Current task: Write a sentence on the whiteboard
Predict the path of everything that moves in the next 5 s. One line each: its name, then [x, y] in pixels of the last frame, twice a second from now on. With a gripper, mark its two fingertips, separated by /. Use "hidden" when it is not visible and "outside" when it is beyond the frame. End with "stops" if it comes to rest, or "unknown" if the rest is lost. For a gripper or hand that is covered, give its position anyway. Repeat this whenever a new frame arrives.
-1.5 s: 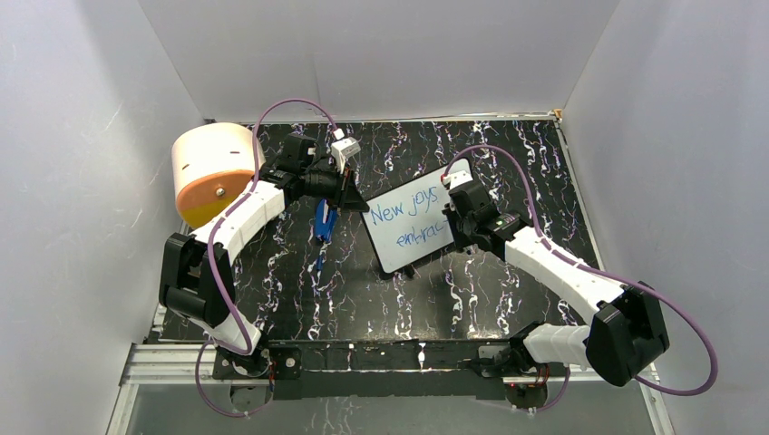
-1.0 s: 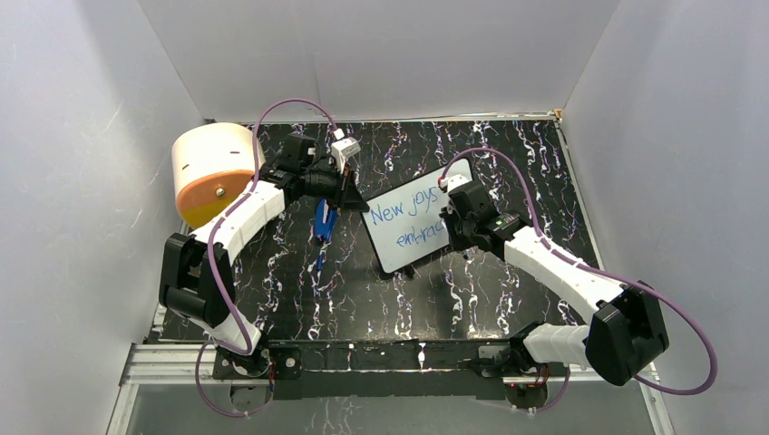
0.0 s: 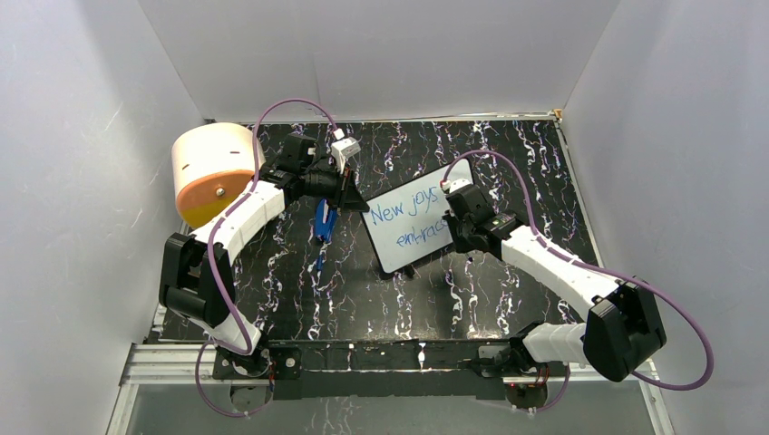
white marker pen: [459, 242] [461, 240] [462, 239] [470, 234] [482, 228] [488, 227] [491, 229] [494, 231] [494, 232] [494, 232] [487, 232]
robot's left gripper: [369, 208]/[369, 209] [368, 208]/[369, 209] [368, 208]/[369, 209] [367, 206]/[369, 209] [349, 191]/[360, 198] [313, 211]/[330, 213] [308, 248]/[321, 246] [316, 261]/[324, 261] [316, 263]/[323, 264] [319, 263]/[323, 263] [317, 245]/[320, 246]
robot's right gripper: [459, 242]/[462, 241] [462, 238]/[465, 237] [461, 237]/[465, 236] [467, 230]/[470, 229] [480, 226]/[484, 225] [486, 233]/[490, 233] [489, 235]/[493, 234] [491, 235]/[495, 235] [490, 236]/[494, 235] [490, 236]/[494, 235] [483, 235]/[487, 234]

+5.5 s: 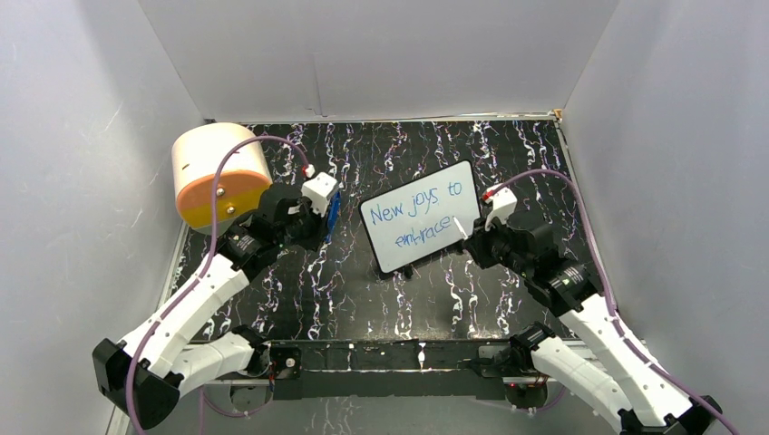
white marker pen: [469, 238] [448, 243] [429, 244] [417, 247] [410, 252] [405, 255] [406, 256] [408, 263] [408, 266] [405, 267] [403, 249]
blue marker cap: hidden hidden hidden [369, 238] [370, 240] [373, 242] [375, 245] hidden hidden [382, 252] [383, 230]
robot's left gripper: [326, 228]/[329, 230] [342, 221]/[344, 224] [352, 222]/[353, 226] [366, 231]/[366, 236] [369, 234]/[368, 238] [371, 237]/[371, 241] [372, 239]/[371, 243] [374, 247]/[373, 251] [380, 252]/[378, 256] [385, 256]/[384, 260] [408, 272]/[408, 273]
robot's right gripper: [464, 242]/[468, 240] [444, 246]/[446, 244] [428, 247]/[430, 245] [415, 248]/[417, 245] [409, 255]/[410, 252] [404, 259]/[405, 256] [403, 259]/[405, 256] [404, 266]/[405, 263] [403, 267]/[404, 265] [400, 270]/[402, 268] [392, 249]/[393, 247]

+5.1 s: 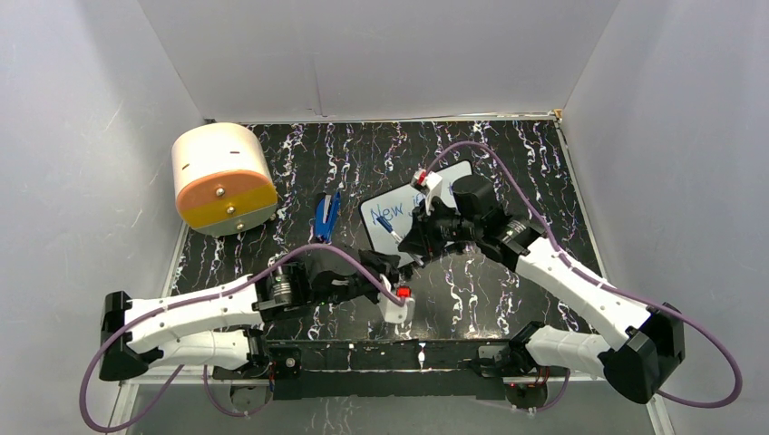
white marker pen: [402, 243] [406, 246] [408, 249] [407, 249] [407, 249] [406, 249] [406, 249] [409, 250] [413, 249] [416, 245] [423, 233]
blue marker cap: [383, 222] [389, 226] [394, 231] hidden hidden [394, 231] [394, 232] [396, 231] [399, 230] [400, 228] [406, 218]
robot's left gripper: [400, 256]/[399, 260] [373, 207]/[390, 223] [378, 206]/[396, 214] [391, 217]/[405, 223] [388, 222]/[402, 227] [386, 209]/[401, 216] [391, 216]/[403, 221] [391, 221]/[402, 225] [398, 219]/[407, 221] [398, 221]/[406, 222] [374, 203]/[392, 207]
robot's right gripper: [398, 246]/[400, 244] [405, 251]/[407, 249] [404, 251]/[406, 249] [403, 249]/[405, 247] [402, 249]/[404, 247] [402, 249]/[404, 247] [402, 249]/[404, 247] [403, 251]/[405, 249] [408, 249]/[410, 247] [413, 244]/[415, 242] [417, 232]/[420, 230]

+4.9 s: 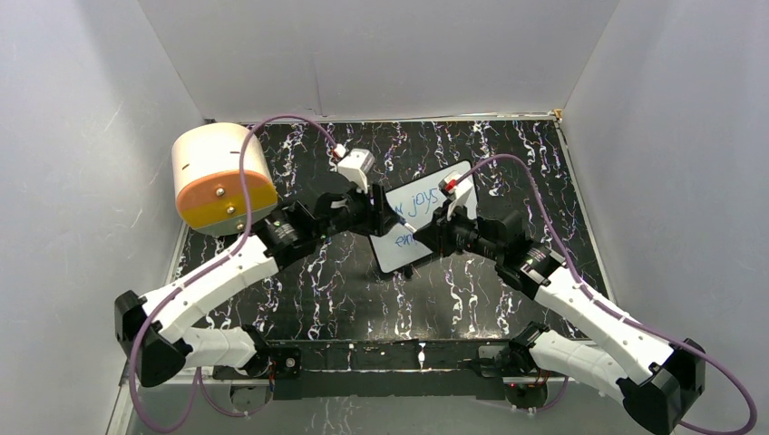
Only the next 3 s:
white marker pen: [417, 234] [460, 225] hidden hidden [502, 257] stops
blue marker cap: [399, 220] [449, 208] hidden hidden hidden [508, 240] [508, 240]
robot's left gripper: [381, 212]/[398, 215] [308, 183]/[340, 184] [274, 195]/[310, 193] [257, 195]/[295, 193] [254, 197]/[292, 197] [227, 214]/[266, 209] [211, 232]/[247, 225]
robot's right gripper: [414, 233]/[416, 231] [457, 225]/[460, 225] [505, 243]/[509, 244] [507, 252]/[510, 254] [499, 241]/[520, 252] [527, 211]/[564, 225] [544, 224]/[584, 236]

